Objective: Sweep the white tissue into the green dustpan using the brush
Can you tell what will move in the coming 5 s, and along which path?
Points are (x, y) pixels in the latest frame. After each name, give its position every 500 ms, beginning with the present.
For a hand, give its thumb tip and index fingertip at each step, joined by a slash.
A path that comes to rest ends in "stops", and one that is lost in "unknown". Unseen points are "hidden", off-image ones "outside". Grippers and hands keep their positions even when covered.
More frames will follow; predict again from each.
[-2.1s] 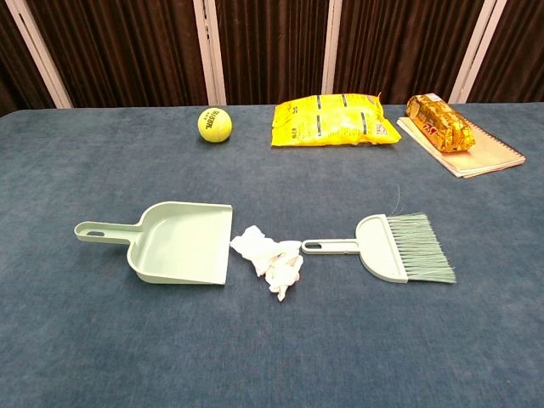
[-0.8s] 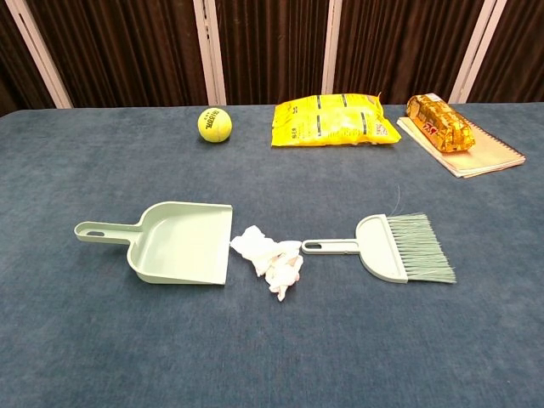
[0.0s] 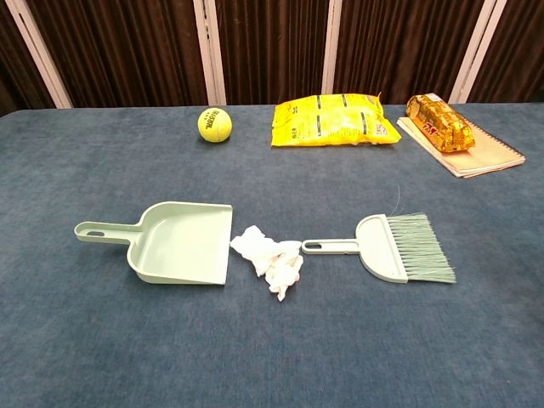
green hand brush: (389, 248) (389, 248) (389, 248) (389, 248) (389, 248) (390, 249) (392, 251) (387, 235) (383, 215) (381, 205) (380, 203)
left robot hand: outside outside outside outside outside outside outside outside outside (26, 188)/(60, 127) (71, 227)/(102, 176)
right robot hand: outside (422, 210)/(396, 173) (366, 243)/(348, 212) (349, 257)/(335, 227) (341, 259)/(331, 235) (339, 259)/(332, 239) (339, 261)/(335, 243) (341, 228)/(336, 209) (353, 190)/(349, 170) (362, 175)/(357, 160) (367, 170)/(361, 157)

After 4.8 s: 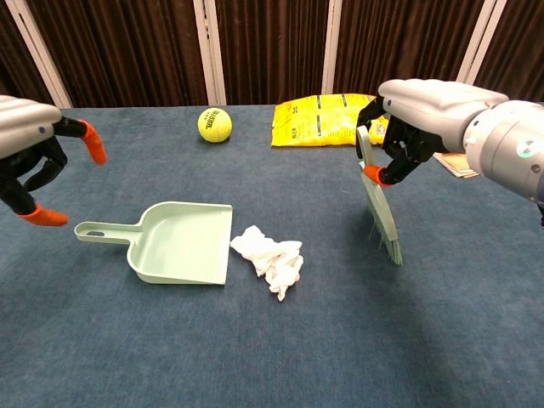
green hand brush: (380, 202) (380, 203) (381, 204) (380, 203) (378, 199) (399, 187) (415, 202) (398, 235) (320, 249) (248, 235) (303, 180)
green dustpan: (170, 242) (170, 242) (170, 242) (174, 245) (188, 247) (201, 251) (199, 252) (199, 251) (209, 254) (218, 257) (223, 258)
crumpled white tissue: (270, 259) (270, 259) (270, 259) (270, 259) (272, 258) (272, 256) (270, 256) (270, 256) (240, 259) (208, 260) (223, 260)
left robot hand: (65, 220)/(102, 161) (79, 236)/(101, 199) (90, 242)/(107, 213) (100, 245)/(112, 224) (115, 242)/(124, 223) (127, 244)/(135, 225) (125, 245)/(134, 227) (125, 243)/(134, 225) (135, 247)/(143, 228) (144, 252)/(153, 232) (149, 251)/(156, 231)
right robot hand: (366, 170)/(360, 156) (369, 171)/(363, 157) (370, 171)/(364, 158) (369, 172)/(363, 158) (373, 165)/(366, 151) (400, 153)/(392, 139) (416, 169)/(408, 154) (385, 203)/(377, 188) (305, 215)/(298, 198) (235, 196)/(230, 179) (300, 139)/(296, 124)

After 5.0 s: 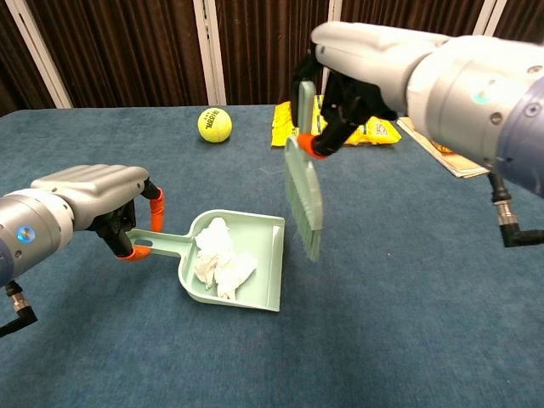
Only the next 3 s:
green hand brush: (303, 180) (337, 228) (296, 255) (268, 233) (314, 217) (380, 234) (392, 246)
green dustpan: (223, 258) (223, 259) (229, 261) (233, 262) (232, 258) stops
left robot hand: (149, 251)/(156, 231) (149, 251)/(156, 231) (154, 254)/(161, 235) (159, 256)/(166, 236) (158, 252)/(165, 233) (143, 243)/(158, 199) (114, 218)/(132, 167)
right robot hand: (300, 139)/(296, 124) (327, 193)/(322, 178) (283, 220)/(278, 204) (256, 194)/(252, 179) (301, 147)/(302, 138) (335, 130)/(337, 123) (374, 123)/(376, 116)

